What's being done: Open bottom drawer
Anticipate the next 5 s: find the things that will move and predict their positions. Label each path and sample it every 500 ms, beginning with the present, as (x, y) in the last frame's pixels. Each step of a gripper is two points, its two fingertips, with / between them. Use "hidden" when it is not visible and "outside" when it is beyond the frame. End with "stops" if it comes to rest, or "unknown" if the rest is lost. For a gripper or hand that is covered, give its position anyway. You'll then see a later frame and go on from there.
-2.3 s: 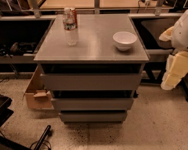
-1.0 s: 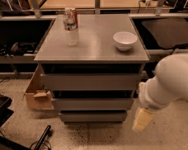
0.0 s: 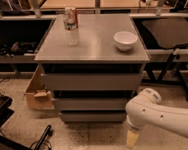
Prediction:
robot gripper with yellow fingers: (129, 147)/(129, 115) (128, 149)/(129, 118) (124, 149)/(125, 124) (119, 149)/(121, 126) (115, 147)/(118, 125) (113, 144)/(115, 123) (112, 144)/(115, 124) (114, 142)/(116, 123) (115, 139)/(116, 120) (114, 135)/(115, 117) (112, 131)/(114, 113)

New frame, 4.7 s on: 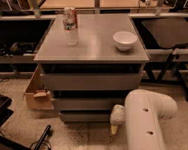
gray bottom drawer: (93, 116) (93, 116) (93, 116) (93, 120) (93, 120) (93, 120) (93, 120) (93, 120) (93, 120) (93, 121) (93, 124)
robot gripper with yellow fingers: (113, 134)/(115, 116) (112, 129)/(114, 113) (113, 122)/(114, 114) (114, 125)/(114, 119) (114, 125)/(115, 120) (113, 127)/(115, 118) (113, 129)/(115, 117) (113, 133)/(114, 115) (113, 134)/(114, 117) (117, 138)/(117, 123) (119, 140)/(119, 129)

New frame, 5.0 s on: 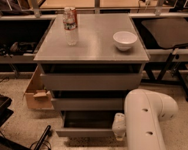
gray bottom drawer: (93, 124) (93, 128) (93, 128) (93, 128) (93, 129) stops
robot gripper with yellow fingers: (119, 140)/(119, 129) (120, 142)/(120, 136) (120, 141)/(120, 135) (120, 142)/(120, 137) (121, 143)/(120, 138) (121, 144)/(120, 138) (121, 144)/(120, 139) (121, 145)/(121, 139) (121, 145)/(121, 140) (121, 145)/(121, 140) (122, 147)/(121, 138)

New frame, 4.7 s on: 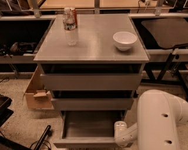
gray bottom drawer: (93, 130) (93, 130) (93, 130) (93, 130) (93, 131) (93, 131) (93, 131) (93, 132) (93, 133) stops
robot gripper with yellow fingers: (121, 145)/(121, 140) (122, 148)/(121, 137) (122, 149)/(121, 135) (123, 149)/(121, 135) (124, 149)/(123, 138) (126, 149)/(124, 141) (126, 149)/(125, 143) (126, 149)/(125, 144) (126, 149)/(125, 146) (126, 149)/(125, 147) (126, 149)/(125, 148)

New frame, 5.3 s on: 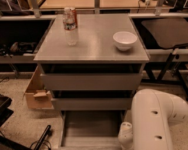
robot gripper with yellow fingers: (127, 149)/(125, 148) (129, 149)/(127, 149) (128, 149)/(127, 149) (129, 149)/(127, 149) (129, 149)/(128, 149) (129, 149)/(128, 149) (129, 149)/(128, 147) (129, 149)/(128, 144) (131, 149)/(128, 142) (132, 149)/(130, 140) (134, 149)/(131, 138)

